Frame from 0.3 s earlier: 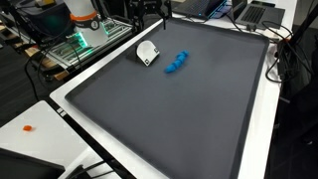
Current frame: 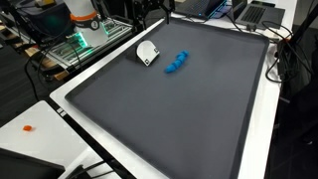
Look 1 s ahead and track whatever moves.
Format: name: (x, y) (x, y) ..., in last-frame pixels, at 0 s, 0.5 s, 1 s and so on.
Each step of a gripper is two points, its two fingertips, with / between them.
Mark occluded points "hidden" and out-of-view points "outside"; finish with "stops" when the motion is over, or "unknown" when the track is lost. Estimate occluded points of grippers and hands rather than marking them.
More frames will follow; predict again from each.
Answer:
gripper: (146, 29)/(166, 24) (154, 26)/(169, 18) (157, 25)/(170, 16)

